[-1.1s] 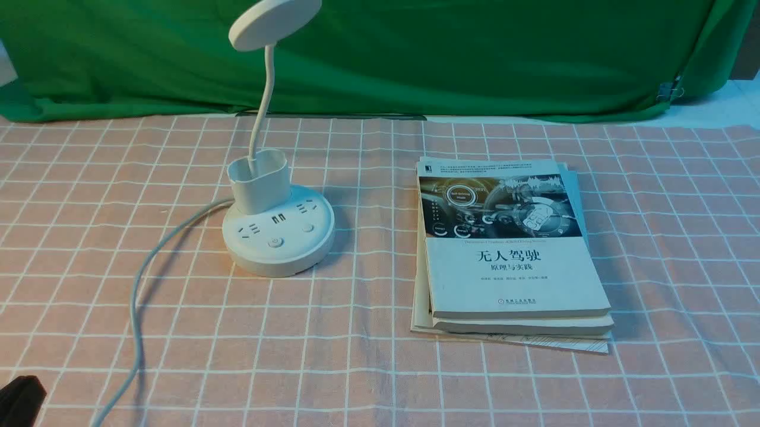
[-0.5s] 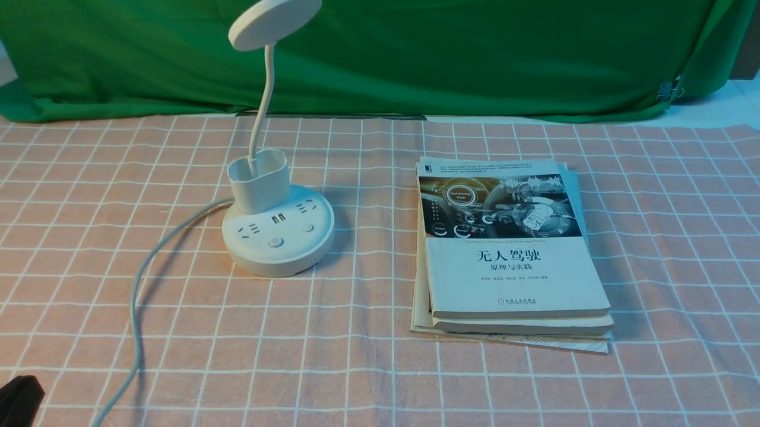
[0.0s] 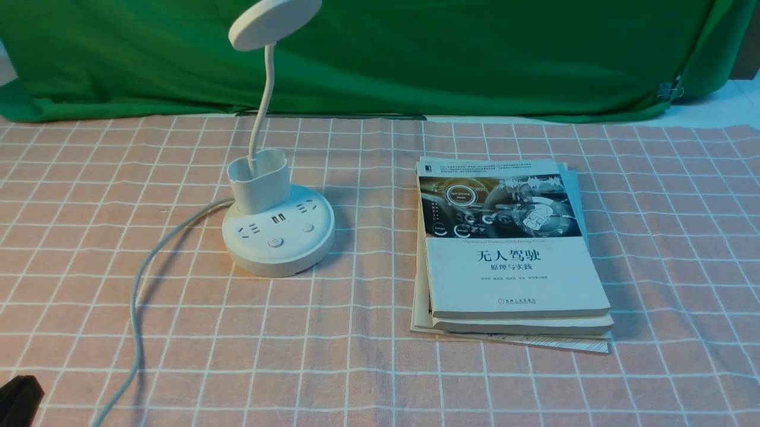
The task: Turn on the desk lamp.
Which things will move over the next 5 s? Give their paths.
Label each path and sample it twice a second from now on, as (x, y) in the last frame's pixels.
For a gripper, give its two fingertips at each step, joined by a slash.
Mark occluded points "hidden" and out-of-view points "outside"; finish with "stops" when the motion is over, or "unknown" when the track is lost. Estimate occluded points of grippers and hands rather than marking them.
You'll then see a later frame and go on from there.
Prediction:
robot's left gripper: (34, 374)/(34, 374) outside outside (20, 214)/(20, 214) (281, 246)/(282, 246) (313, 224)/(313, 224) (305, 192)/(305, 192) (314, 187)/(314, 187) (315, 213)/(315, 213) (318, 218)/(318, 218) (293, 232)/(293, 232)

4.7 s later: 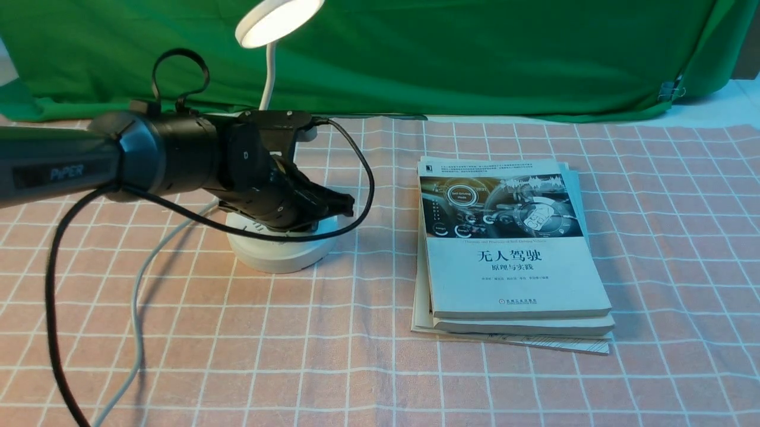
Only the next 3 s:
robot's left gripper: (315, 211)/(315, 211) (266, 274)/(266, 274) (88, 254)/(89, 254) (17, 311)/(17, 311) outside (31, 373)/(31, 373) (32, 375)/(32, 374)

